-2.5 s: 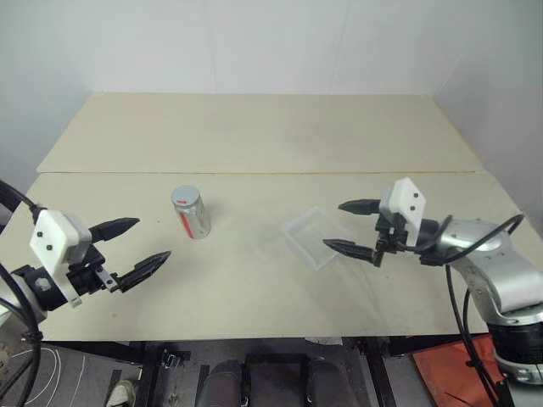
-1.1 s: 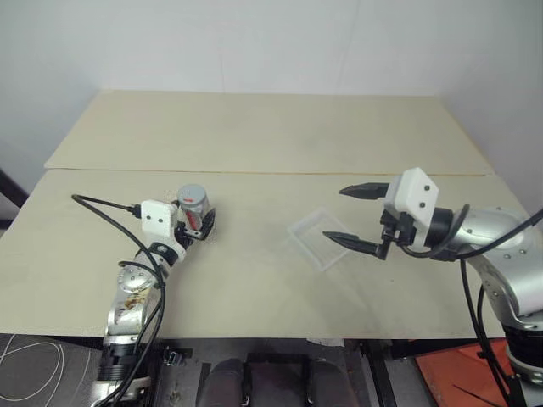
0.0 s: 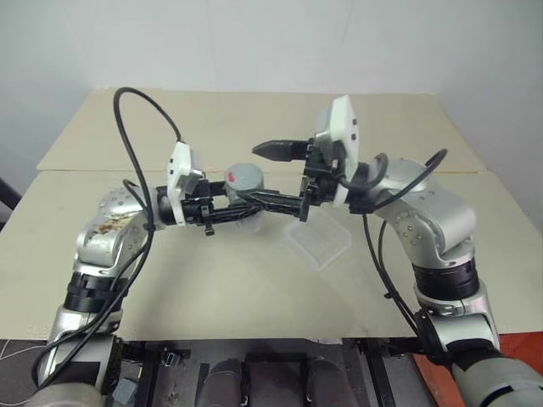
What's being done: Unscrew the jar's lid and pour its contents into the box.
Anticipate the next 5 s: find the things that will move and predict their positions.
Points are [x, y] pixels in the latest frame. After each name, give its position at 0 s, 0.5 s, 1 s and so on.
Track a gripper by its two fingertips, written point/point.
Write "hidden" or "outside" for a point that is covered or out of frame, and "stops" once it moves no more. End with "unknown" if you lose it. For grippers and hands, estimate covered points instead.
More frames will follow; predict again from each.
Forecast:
silver jar with red stripe: [246, 203] [257, 207] [255, 213] [252, 225] [254, 220] [256, 214] [247, 208] [243, 212] [254, 206] [253, 204] [249, 202]
grey lid with red arrow: [244, 179] [255, 183] [254, 189] [252, 200] [253, 195] [255, 191] [246, 184] [241, 189] [252, 183] [250, 181] [246, 179]
left gripper: [254, 187]/[261, 208] [266, 191]/[273, 212] [265, 196]/[272, 220] [262, 207]/[268, 234] [263, 202]/[270, 229] [265, 198]/[271, 223] [257, 193]/[264, 217] [253, 196]/[260, 220] [262, 191]/[270, 215] [261, 189]/[268, 213] [258, 186]/[265, 210]
right gripper: [251, 150]/[235, 193] [249, 157]/[235, 195] [242, 171]/[239, 203] [230, 182]/[244, 219] [233, 172]/[235, 211] [236, 163]/[226, 203] [253, 157]/[236, 198] [310, 150]/[290, 182] [256, 154]/[239, 199] [243, 153]/[225, 194] [260, 154]/[243, 194]

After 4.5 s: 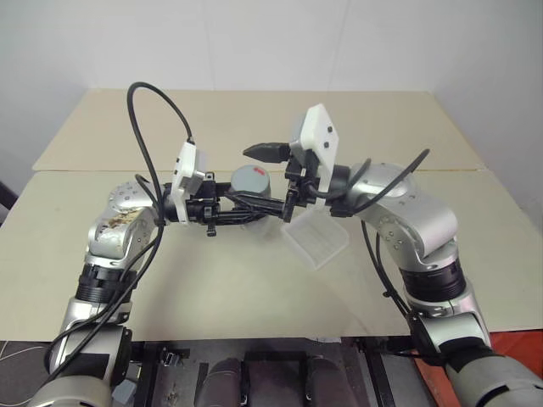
grey lid with red arrow: [250, 181] [247, 179] [244, 178] [247, 183] [250, 182] [249, 181] [248, 180] [247, 181] [247, 182] [250, 182] [279, 186]
right gripper: [242, 153]/[224, 194] [259, 154]/[241, 194] [280, 152]/[261, 191] [285, 154]/[268, 194] [253, 154]/[237, 198] [256, 154]/[239, 198] [258, 155]/[241, 198] [281, 153]/[263, 191] [275, 160]/[259, 200] [250, 162]/[237, 200] [271, 172]/[259, 198]

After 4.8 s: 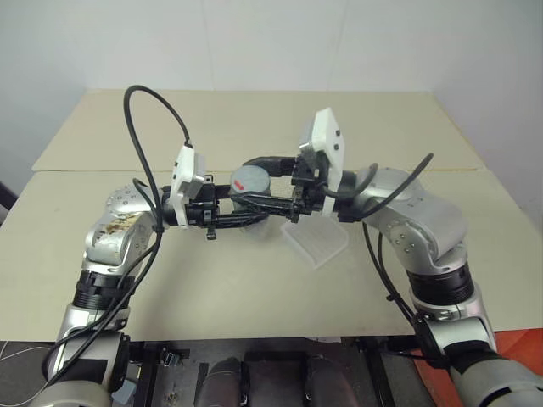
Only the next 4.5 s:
silver jar with red stripe: [253, 204] [252, 201] [258, 193] [297, 184] [327, 193] [299, 196] [271, 199] [255, 202] [253, 207] [251, 209]
grey lid with red arrow: [250, 181] [323, 193] [371, 218] [379, 238] [382, 241] [381, 239] [379, 238] [378, 238] [376, 239] [374, 240]
left gripper: [262, 191]/[269, 215] [262, 185]/[269, 209] [266, 179]/[275, 200] [306, 182]/[314, 190] [338, 199]/[345, 197] [304, 196]/[315, 197] [270, 192]/[286, 197] [246, 191]/[264, 200] [219, 196]/[238, 219] [187, 198]/[201, 236]
right gripper: [242, 165]/[231, 197] [316, 183]/[302, 200] [365, 208]/[349, 217] [370, 215]/[353, 231] [368, 207]/[351, 230] [365, 200]/[347, 226] [362, 193]/[344, 221] [361, 191]/[342, 220] [361, 198]/[343, 228] [360, 202]/[343, 235]

